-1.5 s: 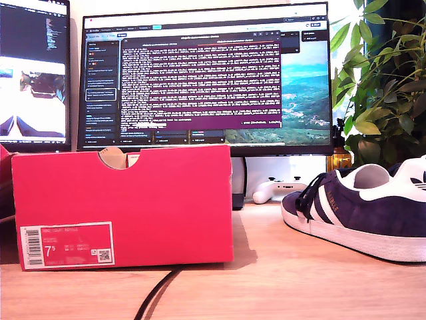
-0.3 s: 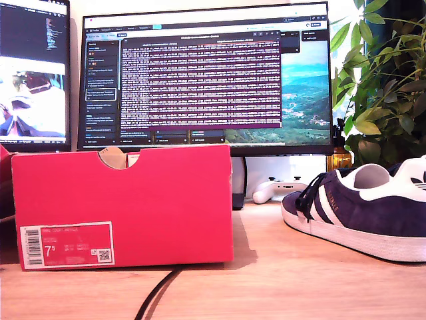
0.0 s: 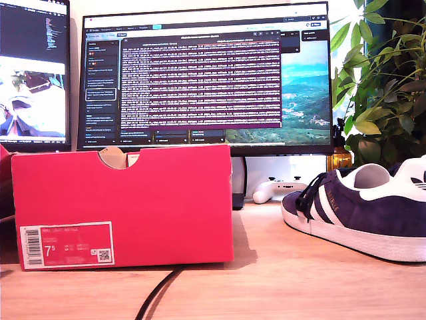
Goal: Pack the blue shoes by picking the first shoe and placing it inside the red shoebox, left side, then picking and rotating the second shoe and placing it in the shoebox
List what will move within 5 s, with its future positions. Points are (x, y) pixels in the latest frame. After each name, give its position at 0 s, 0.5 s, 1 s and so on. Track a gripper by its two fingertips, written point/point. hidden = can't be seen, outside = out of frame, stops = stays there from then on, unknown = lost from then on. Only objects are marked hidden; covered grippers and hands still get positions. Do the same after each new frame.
blue sneaker with white stripes: (365, 211) (365, 211) (365, 211) (365, 211) (365, 211) (365, 211) (365, 211) (364, 210) (343, 188) (291, 132) (238, 86)
red shoebox: (121, 207) (124, 207) (128, 207) (130, 207) stops
right gripper: outside outside outside outside (391, 118)/(422, 111) (367, 170)/(404, 157) (348, 212)/(387, 195) (347, 220)/(370, 206) (324, 197)/(338, 188) (269, 129)/(284, 127) (213, 71)/(230, 76)

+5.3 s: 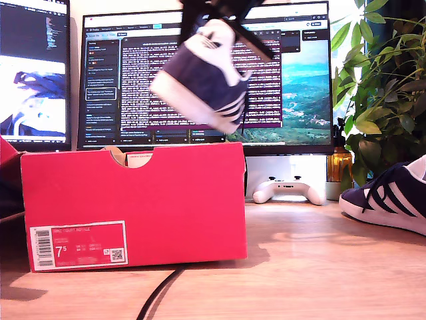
blue sneaker with white stripes: (203, 79) (160, 106) (145, 128) (132, 166) (128, 190) (127, 197) (122, 203) (120, 207) stops
left gripper: (37, 209)/(37, 204) (37, 209)/(37, 204) (37, 209)/(37, 204) (37, 209)/(37, 204) (39, 209)/(39, 204) (38, 210)/(38, 204) (35, 210)/(35, 205) (29, 226)/(29, 220) outside outside outside
right gripper: (178, 59)/(197, 68) (136, 86)/(154, 94) (119, 112)/(137, 120) (101, 150)/(119, 158) (91, 173)/(113, 181) (100, 160)/(125, 168) (115, 132)/(143, 142) (151, 68)/(180, 93) (212, 62)/(239, 76) (280, 80)/(301, 79) (361, 95)/(370, 87)

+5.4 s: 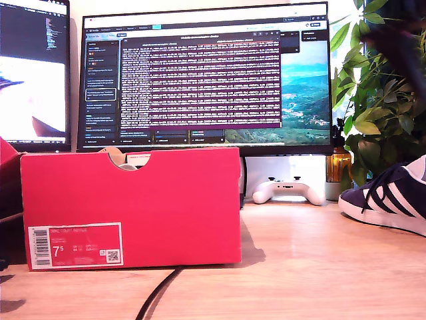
blue sneaker with white stripes: (395, 199) (395, 199) (395, 199) (395, 199) (388, 196) (365, 159) (327, 93) (287, 53) (249, 45) (214, 86) (193, 121)
right gripper: (425, 107)/(425, 93) outside outside outside outside outside (383, 96)/(392, 92) (330, 60)/(339, 57) (281, 50)/(288, 48) (238, 80)/(243, 76) (210, 108)/(214, 104)

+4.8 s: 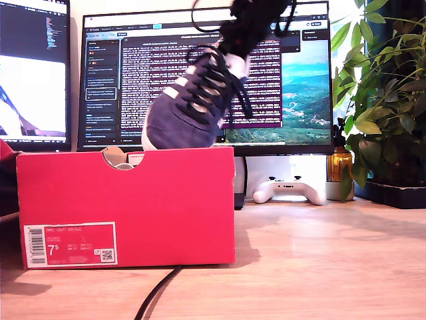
blue sneaker with white stripes: (193, 110) (194, 137) (193, 162) (188, 180) (183, 194) hidden hidden hidden hidden hidden hidden
right gripper: (212, 97)/(216, 93) (206, 124)/(211, 120) (201, 149)/(206, 145) (195, 169)/(200, 165) (188, 182)/(193, 178) (181, 183)/(187, 179) (183, 159)/(187, 157) (197, 141)/(200, 141) (211, 124)/(214, 124) (232, 110)/(235, 110) (238, 100)/(241, 100)

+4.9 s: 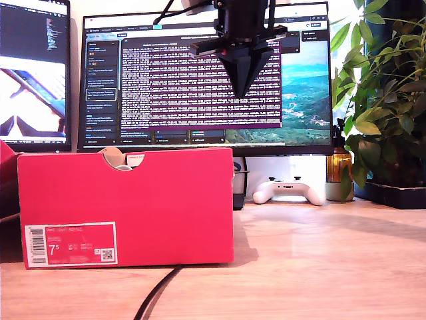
right gripper: (238, 99)/(242, 99) (237, 103)/(240, 103) (254, 39)/(258, 39) (264, 16)/(268, 16) outside outside outside outside outside outside outside

